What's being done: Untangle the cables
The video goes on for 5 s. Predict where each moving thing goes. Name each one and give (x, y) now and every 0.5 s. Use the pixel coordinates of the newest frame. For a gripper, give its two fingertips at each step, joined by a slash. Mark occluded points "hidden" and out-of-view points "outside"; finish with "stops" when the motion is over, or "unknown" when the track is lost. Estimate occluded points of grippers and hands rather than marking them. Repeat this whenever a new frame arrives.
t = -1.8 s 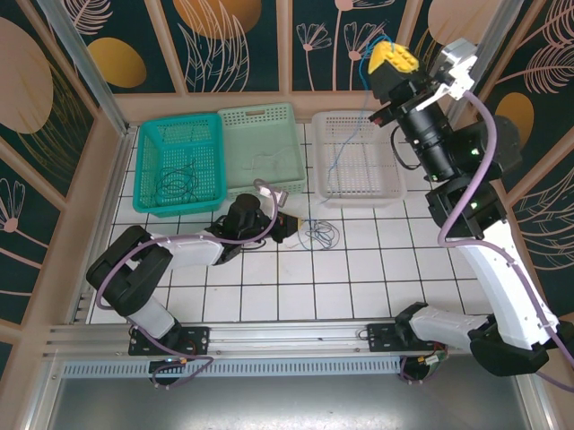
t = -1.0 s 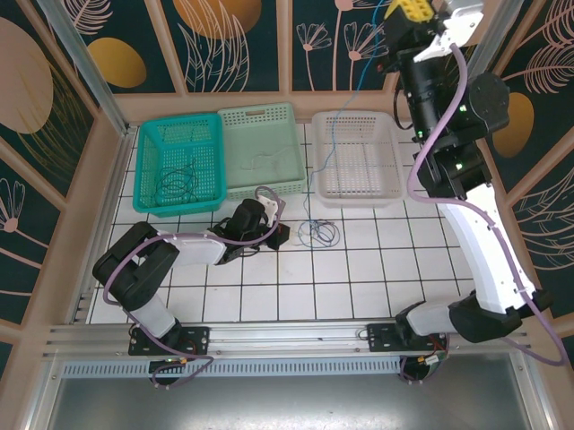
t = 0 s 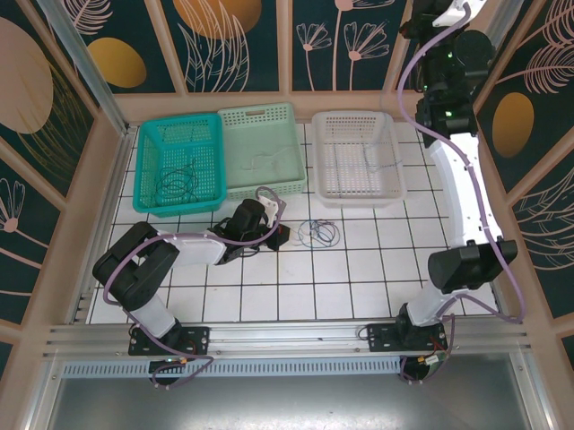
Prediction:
blue cable: (381, 121) (351, 118) (345, 159) (346, 168) stops
white cable: (311, 234) (311, 234) (311, 234) (311, 234) (311, 234) (311, 234) (311, 234) (310, 235) (298, 236) (288, 216) (285, 183)
blue cable: (317, 233) (317, 233) (317, 233) (317, 233) (317, 233) (317, 233) (317, 233) (316, 234) (304, 238) (287, 235) (283, 225)
black cable: (323, 234) (323, 234) (323, 234) (323, 234) (323, 234) (323, 234) (323, 234) (321, 234) (305, 238) (286, 237) (282, 228)
robot's left gripper: (289, 231)/(290, 231) (289, 231)/(290, 231) (288, 232)/(288, 232) (288, 232)/(288, 232) (285, 228)/(290, 231) (283, 236)/(294, 247) (292, 236)/(302, 250) (299, 239)/(300, 240) (294, 214)/(295, 215) (291, 199)/(292, 200) (287, 158)/(288, 158)
robot's right gripper: outside outside (370, 103)/(370, 103) (351, 134)/(371, 138) (344, 156)/(368, 156) (340, 184)/(362, 184) (336, 200)/(357, 202) (325, 209)/(343, 211) (327, 217)/(346, 219) (313, 227)/(333, 225) (301, 231)/(322, 226)

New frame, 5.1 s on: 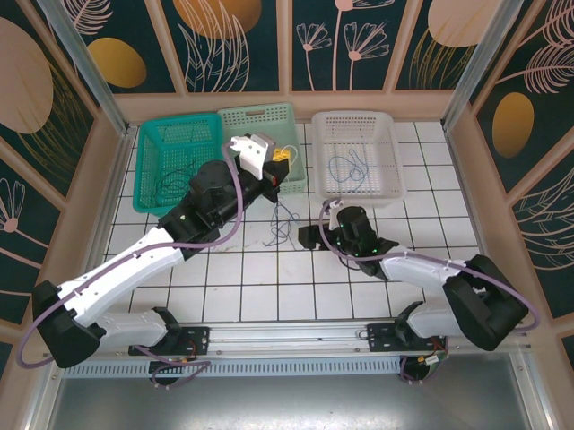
white cable: (284, 176) (294, 170) (284, 162) (280, 151) (275, 147) (270, 143) (268, 141) (276, 145) (280, 145) (283, 145) (273, 114)
blue cable: (283, 223) (293, 215) (286, 215) (273, 192) (272, 192) (271, 191) (271, 191) (273, 197) (279, 199) (281, 201) (286, 218)
black cable: (282, 226) (293, 219) (285, 221) (272, 197) (272, 198) (273, 198) (274, 199) (275, 203) (279, 209) (282, 214) (287, 229)
robot's left gripper: (288, 153)/(289, 153) (296, 151)/(296, 151) (270, 126)/(271, 126) (280, 127)/(281, 127) (281, 134)/(281, 134) (274, 124)/(275, 124) (260, 89)/(261, 89) (268, 110)/(269, 111) (270, 114)/(271, 114) (273, 116)/(274, 117) (261, 92)/(262, 92)
robot's right gripper: (300, 230)/(321, 226) (288, 224)/(300, 218) (302, 225)/(303, 225) (297, 225)/(319, 215) (294, 216)/(314, 201) (297, 217)/(300, 214) (299, 232)/(314, 220) (297, 211)/(316, 196) (283, 207)/(301, 190) (280, 197)/(287, 190) (285, 210)/(285, 210)

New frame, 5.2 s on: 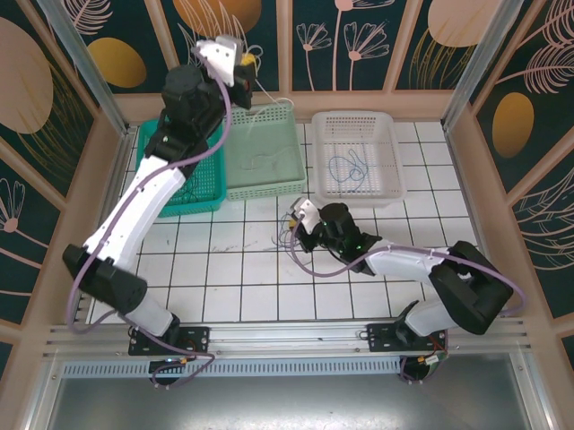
white cable: (265, 93) (264, 112) (264, 152) (262, 157) stops
blue cable: (289, 230) (292, 232) (295, 233) (298, 231) (301, 228) (305, 222) (307, 217) (308, 217) stops
black cable: (289, 238) (293, 242) (297, 245) (299, 243) (302, 241) (305, 239) (305, 237) (305, 238) (305, 239) (301, 240) (297, 241)
robot's left gripper: (249, 58)/(250, 58) (256, 72)/(257, 72) (255, 106)/(258, 107) (248, 132)/(275, 134) (254, 135)/(279, 134) (261, 174)/(283, 179) (281, 201)/(294, 210) (292, 204)/(301, 214) (299, 205)/(305, 212) (308, 209)/(308, 209) (307, 208)/(308, 208)
robot's right gripper: (291, 223)/(292, 223) (297, 222)/(297, 221) (300, 226)/(301, 226) (304, 222)/(304, 222) (306, 220)/(307, 220) (310, 214)/(310, 213) (308, 211)/(309, 211) (310, 212)/(310, 212) (308, 214)/(308, 213) (302, 220)/(314, 212) (311, 220)/(316, 217)

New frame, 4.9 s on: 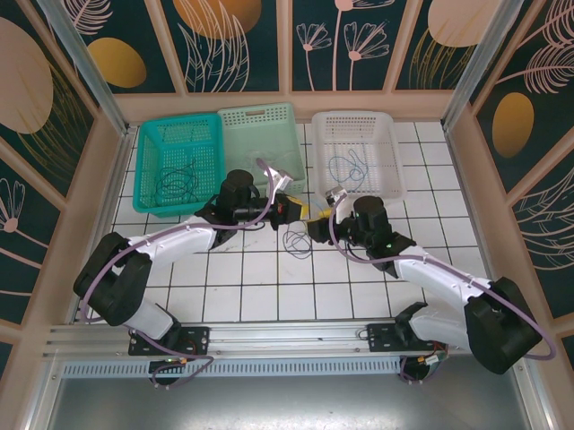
blue cable: (310, 218) (316, 199) (321, 168) (336, 154) (340, 161) (344, 169) stops
black cable: (298, 241) (295, 243) (293, 244) (293, 244) (293, 244) (293, 244) (293, 244) (293, 244) (296, 233) (300, 216) (305, 200)
robot's left gripper: (307, 208)/(308, 208) (292, 195)/(310, 207) (285, 196)/(306, 207) (277, 201)/(299, 211) (269, 201)/(293, 210) (267, 203)/(291, 210) (267, 204)/(291, 211) (261, 201)/(286, 207) (256, 202)/(282, 206) (256, 204)/(281, 208) (264, 203)/(288, 208)
robot's right gripper: (307, 222)/(319, 215) (320, 204)/(321, 204) (324, 166)/(325, 166) (354, 150)/(354, 150) (379, 143)/(380, 143) (366, 151)/(369, 152) (360, 153)/(379, 156) (314, 203)/(330, 199) (300, 233)/(314, 228) (307, 227)/(308, 226) (313, 186)/(313, 186)

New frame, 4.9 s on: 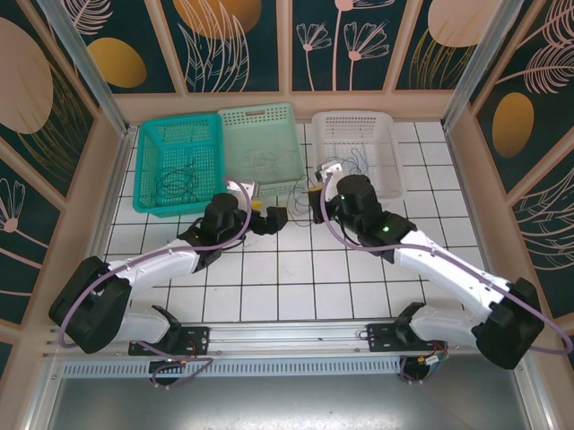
black cable: (304, 202) (306, 193) (309, 184) (309, 179) (304, 179) (310, 183) (311, 188) (311, 192) (308, 196) (302, 200) (305, 204)
robot's left gripper: (262, 203)/(286, 209) (270, 201)/(290, 208) (272, 209)/(289, 216) (273, 207)/(292, 215) (280, 197)/(297, 208) (281, 198)/(298, 208) (267, 187)/(286, 201) (286, 189)/(299, 201) (298, 190)/(298, 190) (300, 170)/(301, 171) (304, 173)/(304, 173)
robot's right gripper: (311, 191)/(311, 191) (316, 176)/(317, 176) (322, 166)/(323, 166) (321, 163)/(322, 163) (317, 164)/(317, 164) (324, 166)/(324, 166) (324, 176)/(324, 176) (324, 179)/(324, 179) (323, 182)/(332, 186) (328, 204)/(352, 194) (311, 211)/(335, 192)

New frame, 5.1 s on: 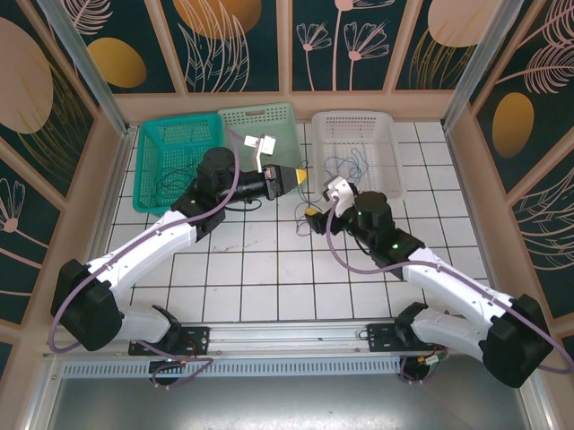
black cable: (306, 205) (309, 202) (324, 137) (308, 147) (306, 133) (296, 136) (297, 129) (298, 128) (300, 133) (307, 134) (303, 151)
robot's left gripper: (304, 173)/(305, 173) (304, 172)/(309, 173) (248, 171)/(271, 181) (253, 182)/(280, 197) (261, 168)/(287, 187) (272, 161)/(295, 183) (294, 173)/(297, 176) (276, 191)/(277, 192) (265, 201)/(266, 202) (257, 201)/(262, 204) (234, 176)/(259, 190)
robot's right gripper: (309, 208)/(333, 189) (311, 186)/(312, 185) (340, 111)/(340, 110) (322, 107)/(323, 107) (313, 103)/(313, 103) (307, 98)/(307, 98) (306, 87)/(306, 87) (327, 66)/(327, 66) (331, 67)/(331, 67) (326, 78)/(326, 78) (305, 117)/(306, 117)

